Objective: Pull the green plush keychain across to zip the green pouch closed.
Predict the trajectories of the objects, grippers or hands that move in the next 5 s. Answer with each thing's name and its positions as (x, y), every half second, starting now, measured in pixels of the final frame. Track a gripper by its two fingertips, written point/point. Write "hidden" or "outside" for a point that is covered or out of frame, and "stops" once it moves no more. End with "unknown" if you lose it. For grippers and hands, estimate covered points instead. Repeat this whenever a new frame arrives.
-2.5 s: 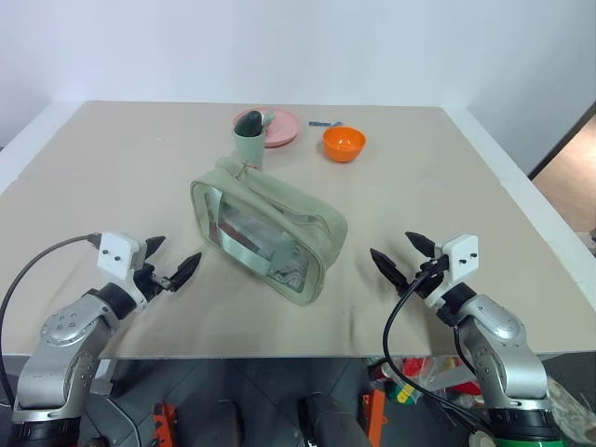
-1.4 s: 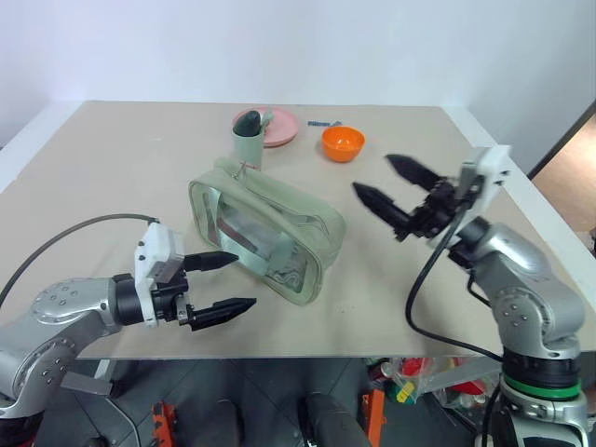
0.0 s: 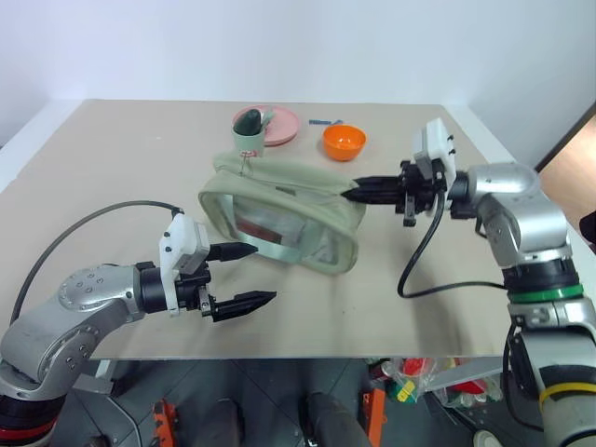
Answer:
green pouch with clear window: (282, 212) (295, 211) (298, 210) (298, 210) (297, 211) (293, 212) (284, 234) (282, 238) (281, 240) stops
left gripper: (258, 249)/(277, 293) (256, 249)/(277, 293) (257, 243)/(277, 287) (260, 244)/(277, 289) (260, 248)/(277, 291) (260, 247)/(279, 291) (260, 247)/(278, 291) (219, 210)/(239, 246) (168, 150)/(198, 173) (195, 168)/(217, 197) (224, 187)/(225, 224)
right gripper: (352, 181)/(341, 194) (359, 154)/(349, 182) (377, 154)/(357, 191) (369, 196)/(348, 222) (358, 213)/(349, 219) (353, 206)/(345, 214) (354, 217)/(347, 225) (357, 227)/(351, 237) (354, 230)/(348, 239) stops

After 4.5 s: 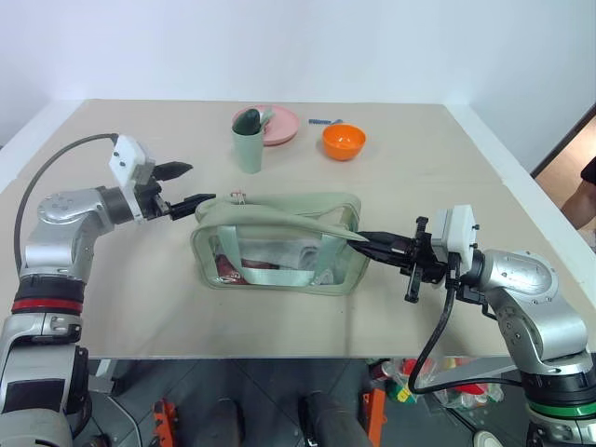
green pouch with clear window: (280, 243) (280, 243) (280, 243) (280, 242) (280, 241) (280, 242) (279, 242) (278, 242) (277, 243) (280, 242) (299, 240)
green plush keychain: hidden (235, 223) (236, 221) (242, 183) (276, 168) (280, 190) (282, 212) (280, 212) (278, 213) (279, 211) (300, 210)
left gripper: (193, 167)/(216, 196) (222, 186)/(224, 222) (237, 202)/(231, 221) (230, 180)/(230, 188) (260, 157)/(260, 170) (263, 169)/(262, 196) (257, 176)/(258, 219) (236, 194)/(240, 226) (216, 216)/(223, 235) (202, 234)/(211, 240) (222, 229)/(232, 236)
right gripper: (353, 233)/(346, 241) (354, 233)/(347, 241) (354, 233)/(347, 241) (354, 233)/(348, 241) (355, 232)/(348, 241) (354, 232)/(348, 241) (354, 232)/(347, 241) (351, 232)/(345, 243) (348, 232)/(342, 244) (349, 228)/(339, 251) (362, 162)/(347, 213)

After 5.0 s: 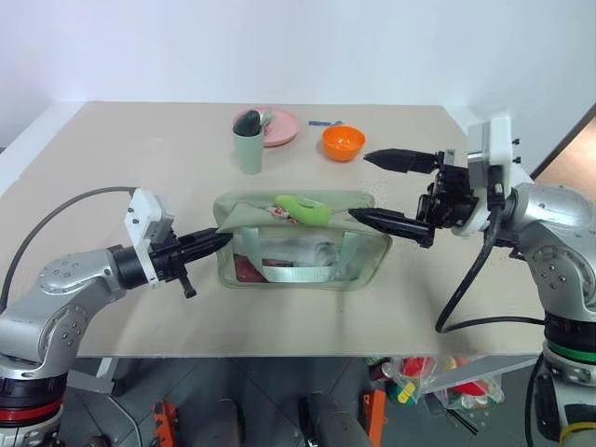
green pouch with clear window: (300, 239) (305, 238) (305, 238) (313, 232) (316, 202) (319, 203) (319, 202) (318, 213) (317, 224) stops
green plush keychain: (302, 210) (306, 206) (306, 204) (319, 187) (399, 127) (440, 157) hidden (390, 248) (393, 264) stops
left gripper: (223, 229)/(234, 236) (230, 225)/(239, 230) (231, 224)/(240, 230) (239, 219)/(249, 223) (246, 200)/(256, 205) (250, 200)/(261, 206) (246, 200)/(263, 210) (215, 195)/(245, 213) (197, 213)/(232, 234) (207, 205)/(243, 228) (214, 201)/(249, 228)
right gripper: (363, 157)/(347, 210) (297, 169)/(284, 224) (297, 196)/(292, 212) (315, 179)/(306, 187) (395, 120)/(387, 129) (428, 161)/(417, 167) (408, 183)/(392, 197) (422, 179)/(392, 201) (424, 197)/(393, 223) (448, 192)/(407, 217) (461, 210)/(419, 236)

